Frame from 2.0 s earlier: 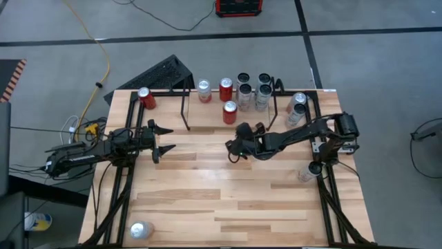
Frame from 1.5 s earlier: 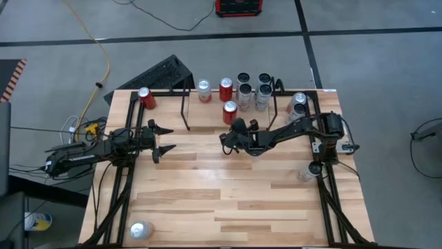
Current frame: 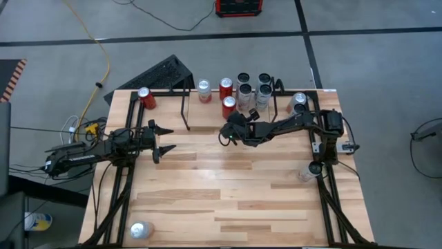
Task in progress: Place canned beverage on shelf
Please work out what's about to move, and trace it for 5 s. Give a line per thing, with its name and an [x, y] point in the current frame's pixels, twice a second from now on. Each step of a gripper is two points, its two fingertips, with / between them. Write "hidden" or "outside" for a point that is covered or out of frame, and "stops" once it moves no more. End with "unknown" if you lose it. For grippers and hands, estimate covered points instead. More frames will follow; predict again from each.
robot's left gripper: [174, 132]/[176, 145] [174, 132]/[176, 145] [174, 132]/[176, 145] [174, 132]/[176, 145] [174, 132]/[176, 145] [174, 132]/[176, 145] [174, 132]/[176, 145] [174, 132]/[176, 145] [174, 132]/[176, 145] [174, 134]/[175, 140] [174, 144]/[169, 149]
robot's right gripper: [234, 114]/[234, 114] [235, 109]/[235, 109] [231, 110]/[231, 110] [229, 109]/[229, 109] [228, 108]/[228, 108] [226, 110]/[227, 110] [226, 112]/[226, 112] [242, 159]/[242, 158] [248, 182]/[248, 182] [244, 184]/[245, 184] [243, 182]/[243, 181]

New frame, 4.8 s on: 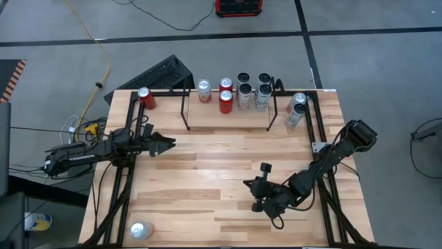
robot's left gripper: [176, 139]/[176, 143] [179, 169]/[171, 179] [163, 222]/[154, 242] [137, 224]/[130, 244] [139, 221]/[130, 239] [142, 220]/[132, 238] [143, 222]/[134, 241] [145, 222]/[136, 241] [146, 224]/[137, 241] [147, 223]/[138, 240] [149, 220]/[141, 236]

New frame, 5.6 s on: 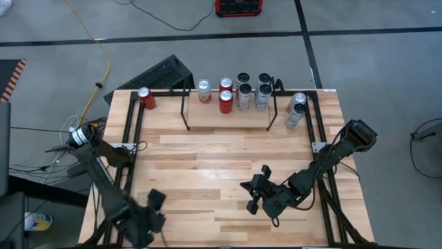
robot's left gripper: [158, 211]/[150, 225] [193, 171]/[185, 182] [209, 123]/[202, 135] [211, 106]/[206, 118] [208, 109]/[203, 120] [207, 107]/[202, 121] [206, 101]/[201, 117] [195, 98]/[196, 116] [188, 132]/[185, 150] [179, 137]/[177, 155] [177, 136]/[179, 152]
robot's right gripper: [240, 185]/[240, 184] [234, 190]/[234, 189] [233, 176]/[233, 175] [235, 157]/[235, 157] [239, 148]/[239, 147] [239, 144]/[239, 144] [239, 144]/[239, 144] [236, 140]/[236, 140] [218, 122]/[218, 122] [202, 116]/[203, 111] [202, 114]/[204, 100]

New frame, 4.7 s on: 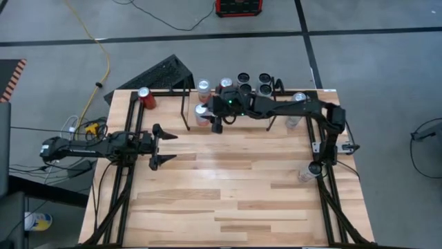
robot's right gripper: [201, 116]/[202, 107] [201, 111]/[203, 96] [196, 115]/[198, 100] [197, 114]/[199, 99] [198, 116]/[200, 102] [196, 113]/[203, 101] [195, 112]/[203, 100] [197, 108]/[204, 93] [202, 112]/[202, 96] stops

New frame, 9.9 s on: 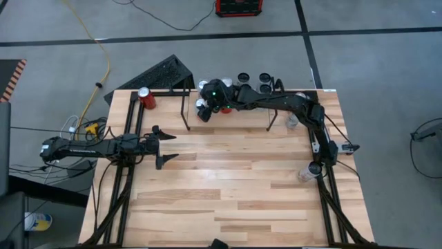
robot's right gripper: [199, 108]/[206, 99] [202, 106]/[210, 98] [201, 105]/[210, 96] [197, 102]/[207, 91] [206, 113]/[209, 104] [210, 108]/[210, 108] [207, 111]/[207, 111] [209, 110]/[209, 110] [211, 113]/[211, 113] [239, 123]/[239, 123] [260, 137]/[260, 137]

